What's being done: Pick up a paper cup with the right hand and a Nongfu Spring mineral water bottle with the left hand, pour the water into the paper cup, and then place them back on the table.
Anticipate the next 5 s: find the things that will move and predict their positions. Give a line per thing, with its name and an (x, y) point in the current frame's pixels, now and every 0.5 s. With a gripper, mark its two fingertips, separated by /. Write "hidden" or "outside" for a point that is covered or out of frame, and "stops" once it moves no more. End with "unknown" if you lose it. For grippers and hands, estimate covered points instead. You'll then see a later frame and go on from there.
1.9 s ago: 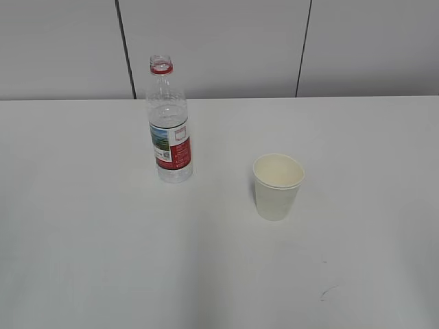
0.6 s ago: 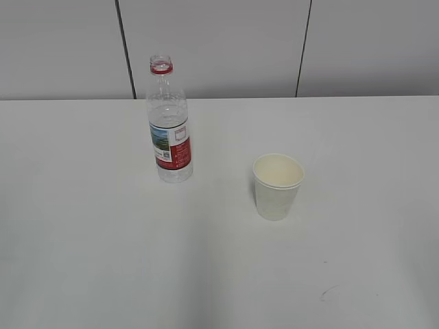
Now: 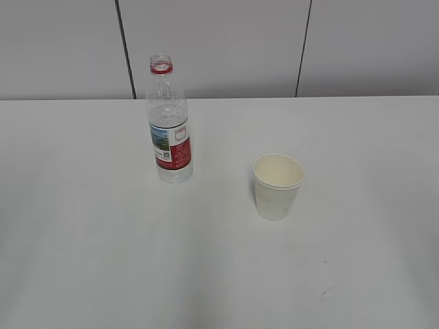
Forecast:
white paper cup: (277, 186) (277, 186) (277, 186) (277, 186) (277, 186) (277, 186) (277, 186) (275, 184) (273, 183) (277, 170) (281, 161)
robot's left gripper: outside outside (44, 94)/(73, 98) (70, 132)/(96, 137) (87, 154)/(112, 161) (90, 153)/(115, 161) (91, 153)/(117, 162) (91, 152)/(119, 161) (101, 153)/(127, 164) (126, 152)/(154, 166) (155, 145)/(180, 158)
robot's right gripper: outside outside (387, 100)/(426, 90) (357, 171)/(391, 160) (326, 219)/(353, 205) (293, 228)/(315, 211) (270, 217)/(293, 195) (261, 210)/(283, 188) (261, 209)/(279, 190) (266, 190)/(284, 173) (268, 185)/(286, 169)

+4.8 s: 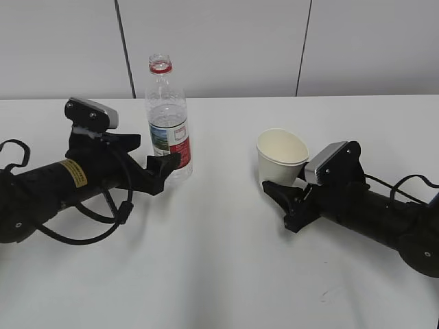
clear water bottle with red label: (169, 126) (166, 124) (163, 118) (160, 100) (160, 91) (164, 85) (167, 86) (169, 86) (169, 85) (167, 89) (165, 83)
white paper cup: (281, 161) (281, 161) (280, 159) (278, 150) (271, 150) (264, 151) (258, 146) (255, 145) (252, 148) (247, 148) (242, 147)
robot's left gripper: (146, 144)/(173, 157) (161, 140)/(186, 152) (165, 141)/(181, 149) (153, 114)/(169, 126) (147, 107)/(162, 121) (150, 94)/(162, 111) (154, 84)/(162, 104) (156, 79)/(161, 100) (158, 77)/(161, 100) (152, 80)/(154, 102) (152, 71)/(152, 93)
robot's right gripper: (268, 185)/(286, 169) (268, 185)/(286, 169) (268, 185)/(287, 169) (267, 174)/(285, 157) (259, 174)/(276, 158) (254, 174)/(269, 159) (250, 166)/(264, 151) (248, 171)/(262, 155) (247, 174)/(261, 158) (241, 172)/(253, 156) (238, 174)/(248, 158)

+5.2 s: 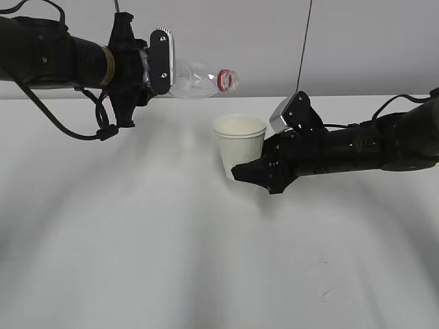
clear water bottle with red label: (165, 77) (167, 83) (166, 85) (165, 86) (165, 87) (165, 88) (165, 88) (165, 88) (165, 88) (165, 88) (169, 80)
white paper cup: (240, 146) (239, 144) (237, 152) (236, 155) (235, 155) (235, 156) (236, 159) (237, 160) (237, 160) (237, 160) (238, 144)
robot's right gripper: (237, 172)/(247, 156) (236, 170)/(245, 155) (237, 177)/(245, 161) (236, 181)/(243, 165) (236, 180)/(243, 164) (236, 183)/(243, 166) (238, 186)/(245, 169) (239, 186)/(246, 169) (240, 186)/(246, 169) (240, 186)/(247, 169) (239, 173)/(247, 156)

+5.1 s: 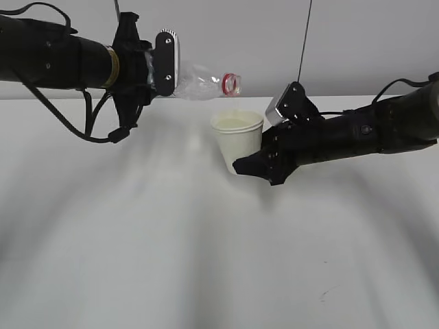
clear water bottle with red label: (169, 79) (165, 59) (157, 62) (144, 78) (144, 110) (161, 131) (169, 137) (171, 140) stops
white paper cup: (239, 141) (242, 119) (255, 98) (282, 101) (300, 112) (296, 133) (298, 145) stops
robot's left gripper: (156, 64)/(156, 85) (146, 61)/(157, 78) (148, 79)/(163, 91) (141, 105)/(157, 114) (148, 132)/(163, 139) (164, 150)/(179, 157) (172, 157)/(186, 165) (173, 159)/(187, 169) (173, 160)/(190, 172) (158, 179)/(181, 194) (96, 169)/(124, 176)
robot's right gripper: (238, 167)/(247, 150) (238, 143)/(249, 128) (247, 120)/(262, 107) (270, 122)/(289, 112) (283, 132)/(304, 124) (281, 153)/(301, 144) (284, 163)/(304, 155) (283, 165)/(303, 156) (281, 166)/(304, 156) (294, 179)/(323, 170) (330, 179)/(363, 174)

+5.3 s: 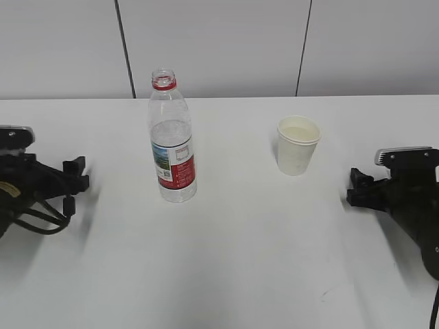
robot's left gripper: (47, 160)/(80, 162) (25, 135)/(59, 136) (24, 111)/(57, 110) outside/(34, 103) outside/(14, 99) outside outside outside outside outside outside
robot's right gripper: (357, 175)/(391, 172) (362, 141)/(395, 139) (370, 103)/(406, 100) (397, 86)/(437, 83) (405, 82)/outside outside outside outside outside outside outside

